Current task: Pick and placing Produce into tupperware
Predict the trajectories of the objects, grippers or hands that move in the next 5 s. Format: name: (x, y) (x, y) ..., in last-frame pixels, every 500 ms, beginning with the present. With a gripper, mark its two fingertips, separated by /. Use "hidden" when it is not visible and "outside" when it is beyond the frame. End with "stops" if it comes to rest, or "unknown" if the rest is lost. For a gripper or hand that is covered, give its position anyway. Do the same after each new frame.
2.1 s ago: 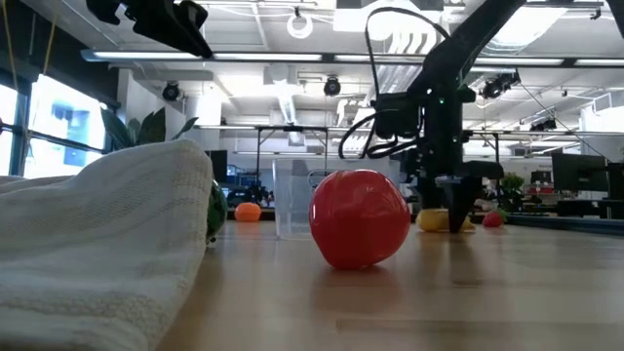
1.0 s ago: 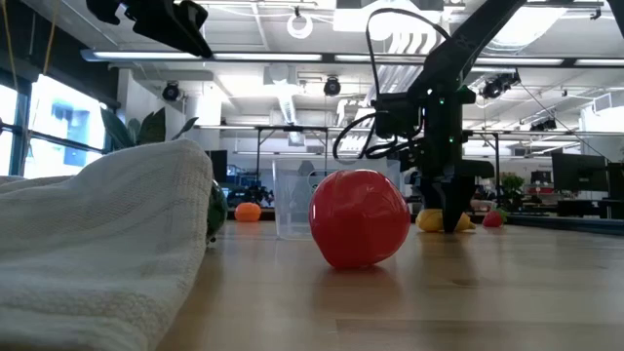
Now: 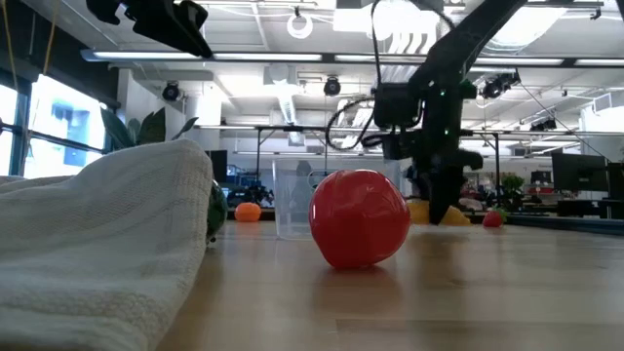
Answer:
yellow lemon: (436, 214) (419, 148) (375, 96) (345, 121) (340, 174) hidden hidden hidden hidden (340, 219) (340, 219)
robot's right gripper: (432, 225)/(426, 224) (414, 156)/(413, 158) (350, 38)/(350, 49) (339, 136)/(337, 144) (332, 190)/(330, 196) (345, 221)/(341, 223) (348, 222)/(341, 224) (347, 223)/(340, 224) (347, 222)/(340, 224) (343, 221)/(337, 223) (339, 187)/(333, 192)

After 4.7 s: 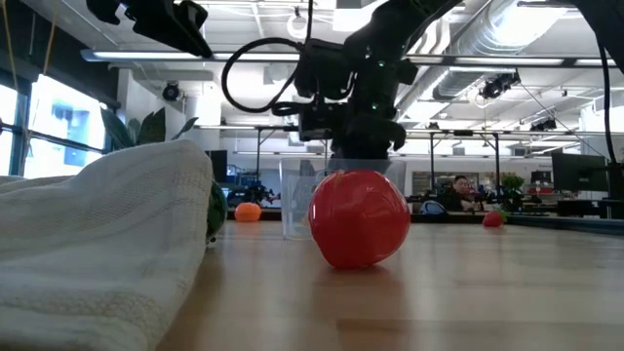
robot's right gripper: (344, 216)/(337, 219) (339, 163)/(333, 169) (349, 118)/(346, 125) (385, 114)/(386, 117) (433, 132)/(435, 134) (493, 185)/(495, 184) (472, 186)/(489, 187) (456, 182)/(477, 186) (462, 183)/(485, 187) (479, 192)/(504, 192) (482, 214)/(506, 212)

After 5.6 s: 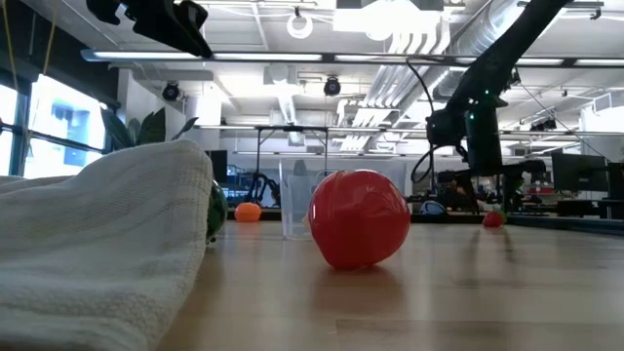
red strawberry: (493, 219) (493, 219) (493, 219) (493, 219) (493, 219) (491, 219) (488, 219) (485, 219) (483, 219) stops
robot's right gripper: (480, 215)/(504, 214) (483, 221)/(507, 219) (481, 221)/(505, 220) (481, 228)/(505, 225) (482, 228)/(506, 226) (479, 226)/(503, 225) (476, 226)/(499, 225) (475, 226)/(496, 226) (476, 226)/(492, 226) (475, 226)/(491, 226) (471, 224)/(487, 224)

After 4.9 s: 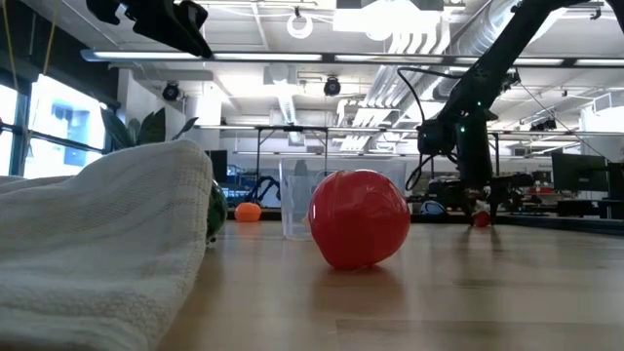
red strawberry: (481, 219) (470, 217) (446, 200) (411, 118) (384, 49) (356, 69) (344, 124) hidden hidden hidden hidden
robot's right gripper: (474, 225)/(490, 225) (462, 223)/(478, 224) (437, 205)/(451, 206) (399, 117)/(408, 125) (381, 35)/(385, 48) (348, 62)/(349, 71) (338, 148)/(337, 154) (331, 206)/(328, 208) (333, 221)/(328, 221) (335, 223)/(329, 221) (318, 192)/(314, 192)

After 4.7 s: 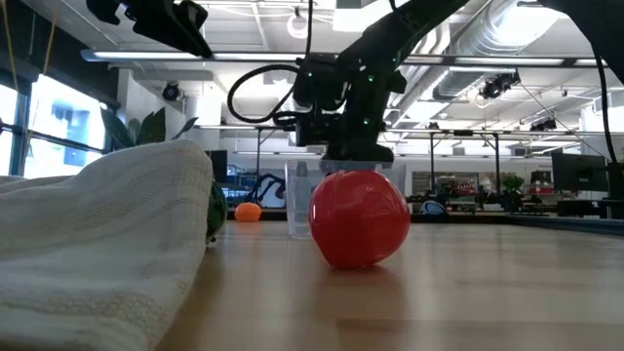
robot's right gripper: (334, 220)/(328, 218) (319, 171)/(314, 172) (338, 144)/(339, 148) (362, 135)/(374, 138) (377, 150)/(392, 152) (372, 183)/(390, 184) (368, 187)/(393, 189) (367, 216)/(393, 217) (366, 225)/(392, 226) stops

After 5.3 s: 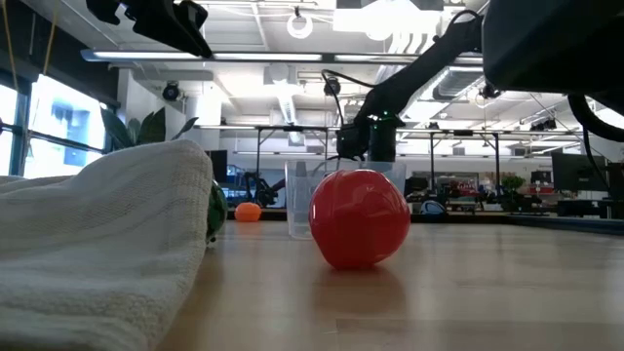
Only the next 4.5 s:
green lime: hidden hidden hidden hidden (353, 135) (342, 116) (339, 134) (341, 183) hidden hidden
robot's right gripper: (368, 225)/(393, 227) (368, 225)/(393, 227) (369, 225)/(391, 227) (365, 218)/(385, 220) (349, 165)/(366, 169) (335, 123)/(345, 130) (335, 139)/(339, 147) (330, 187)/(336, 192) (318, 195)/(324, 197) (320, 210)/(325, 214)

